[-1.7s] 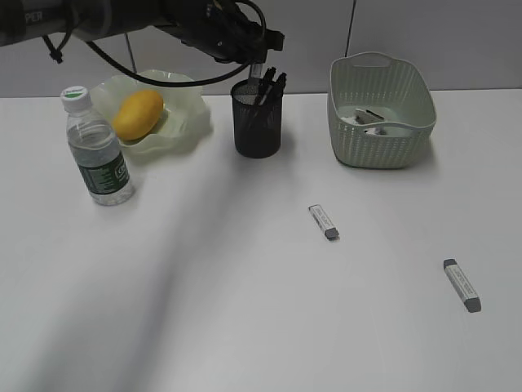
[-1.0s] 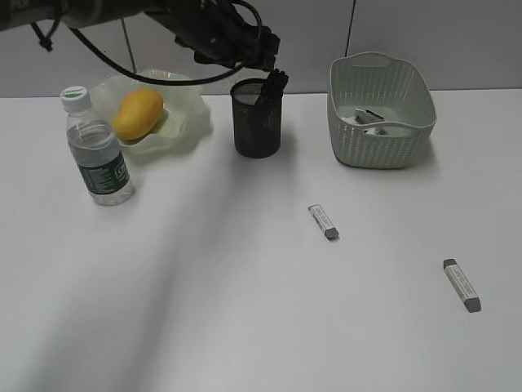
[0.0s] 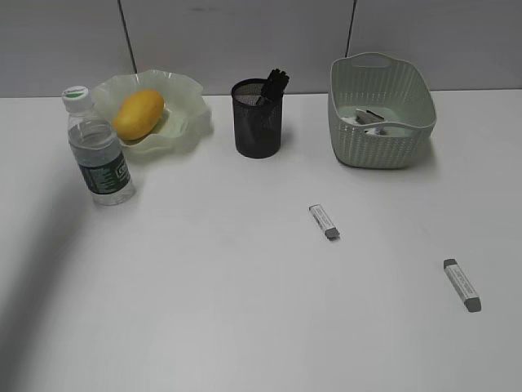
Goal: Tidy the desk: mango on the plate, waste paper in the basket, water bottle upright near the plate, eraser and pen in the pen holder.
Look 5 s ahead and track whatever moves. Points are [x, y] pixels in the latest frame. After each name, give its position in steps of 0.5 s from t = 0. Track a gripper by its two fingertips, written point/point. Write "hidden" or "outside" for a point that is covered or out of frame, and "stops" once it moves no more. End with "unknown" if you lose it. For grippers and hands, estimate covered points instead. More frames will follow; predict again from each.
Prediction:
grey and white eraser: [324, 222] [324, 222] [324, 222] [324, 222] [324, 222] [324, 222] [325, 222] [310, 167] [280, 62] [269, 52] hidden
robot's right gripper: outside outside [412, 113]/[449, 106] [335, 161]/[366, 151] [311, 168]/[338, 160] [307, 205]/[333, 196] [309, 213]/[327, 207] [313, 211]/[322, 208] [275, 47]/[285, 46] [266, 35]/[275, 34] [263, 61]/[276, 59]

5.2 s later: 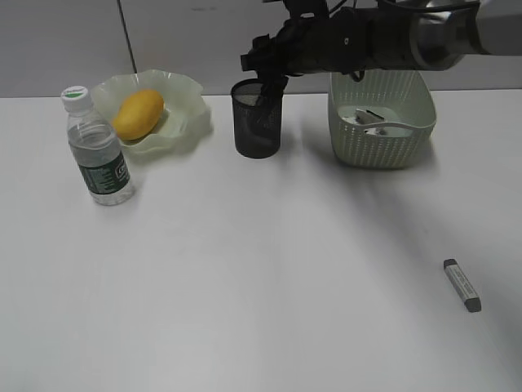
robot's left gripper: outside outside outside outside [110, 177]/[149, 183] [333, 156]/[379, 156] [406, 188]/[451, 184] [452, 234]/[491, 224] [463, 250]/[498, 237] [482, 252]/[514, 237] [492, 254]/outside
robot's right gripper: [255, 61]/[285, 55] [268, 21]/[306, 15] [327, 116]/[364, 101] [461, 216]/[502, 193] outside outside stops

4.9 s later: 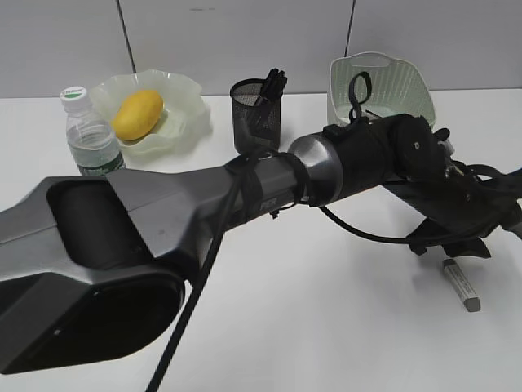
grey and white eraser: [462, 285] [462, 285] [460, 286] [458, 288] [458, 288] [458, 288] [458, 288] [457, 287] [456, 283] [441, 247] [372, 136]
robot's left gripper: [494, 249]/outside [473, 257]/[507, 247] [461, 265]/[494, 258] [453, 272]/[486, 269] [447, 270]/[480, 278] [457, 274]/[481, 299] [454, 267]/[473, 294] [455, 267]/[474, 293] [454, 277]/[468, 296] [458, 257]/[466, 268] [379, 114]/[388, 120]

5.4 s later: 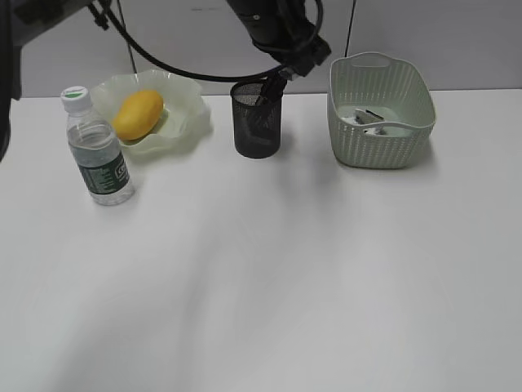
grey and white eraser: [280, 70] [241, 46] [253, 76] [254, 85] [256, 99] [255, 111] stops
robot's left gripper: [301, 64]/[309, 69] [252, 39]/[260, 43] [256, 65]/[264, 69] [257, 73]/[265, 77] [243, 72]/[270, 86] [220, 30]/[252, 42] outside outside outside outside outside

